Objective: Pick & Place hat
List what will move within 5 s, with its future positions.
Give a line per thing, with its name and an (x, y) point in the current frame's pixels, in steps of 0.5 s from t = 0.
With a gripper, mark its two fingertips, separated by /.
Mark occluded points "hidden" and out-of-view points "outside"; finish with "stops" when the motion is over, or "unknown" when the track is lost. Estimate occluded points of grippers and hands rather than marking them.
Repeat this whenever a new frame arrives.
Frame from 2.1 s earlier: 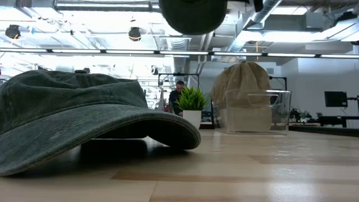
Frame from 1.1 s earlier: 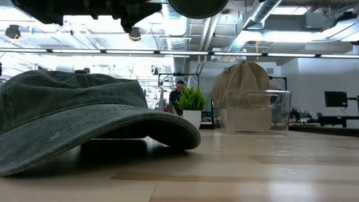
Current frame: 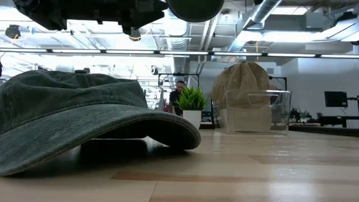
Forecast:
dark green baseball cap: (195, 7) (191, 7) (186, 10) (182, 12) (180, 13) (172, 13) (145, 9) (114, 4) hidden hidden hidden
robot's left gripper: (163, 11)/(166, 5) (163, 17)/(166, 11) (162, 18)/(166, 12) (162, 14)/(165, 8) (163, 12)/(164, 12) (157, 15)/(158, 15) (140, 8)/(140, 8) outside outside outside outside
robot's right gripper: outside outside outside outside outside (206, 4)/(209, 10) (210, 10)/(213, 16) outside/(217, 4) outside outside outside

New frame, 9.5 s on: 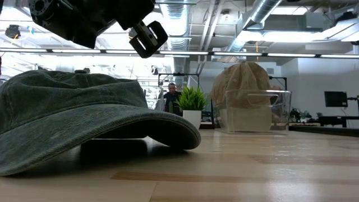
dark green baseball cap: hidden hidden hidden (182, 20) (286, 36) (258, 34) (234, 36) (214, 38) (209, 38) (204, 37) (195, 45)
robot's left gripper: outside outside outside (169, 15)/outside (182, 32)/(165, 10) (178, 28)/(165, 15) outside (169, 4)/outside (185, 9)/(182, 7) (191, 8)/(189, 6) (191, 7)/(190, 4)
robot's right gripper: outside outside outside outside outside outside outside (215, 16)/(215, 16) (213, 16)/(213, 16) (211, 14)/(211, 14) (203, 24)/(203, 24)

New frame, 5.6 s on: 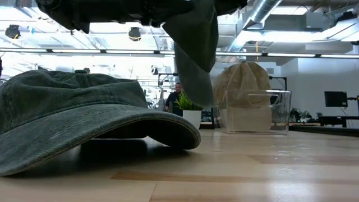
dark green baseball cap: (193, 45) (194, 35) (196, 35) (183, 22) (172, 15) (161, 8) (154, 3) (163, 2) (159, 1) (155, 2) (152, 3)
robot's left gripper: (190, 3)/(190, 3) outside outside outside outside outside outside outside outside outside outside
robot's right gripper: (203, 17)/(203, 17) (211, 9)/(209, 10) outside outside outside outside/(218, 9) (205, 12)/(196, 32) (176, 23)/(164, 43) outside/(161, 16) outside/(163, 5) outside

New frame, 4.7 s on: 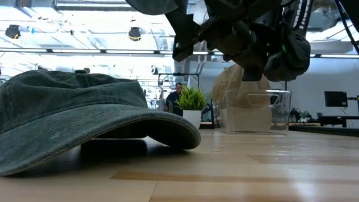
dark green baseball cap: (155, 3) (150, 3) (151, 2) (159, 1) hidden hidden hidden hidden hidden hidden (187, 35)
robot's right gripper: outside outside outside outside outside outside outside outside outside outside (236, 19)/(236, 19)

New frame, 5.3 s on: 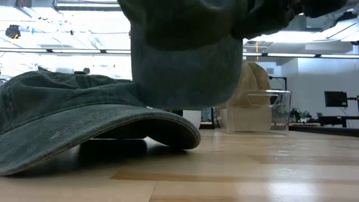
dark green baseball cap: (183, 45) (178, 50) (179, 51) (177, 52) (175, 52) (173, 46) (174, 44) (174, 43) (174, 41) stops
dark green baseball cap: (79, 117) (82, 117) (83, 117) (88, 118) (91, 118) (91, 117) (91, 117) (90, 117) (88, 117) stops
robot's right gripper: (231, 34)/(231, 34) (225, 45)/(225, 45) (225, 46)/(225, 46) (224, 49)/(224, 49) (219, 50)/(219, 50) (217, 41)/(217, 41) (222, 36)/(222, 36) (219, 38)/(219, 38) (217, 35)/(217, 35) (215, 35)/(215, 35) (217, 31)/(215, 33)

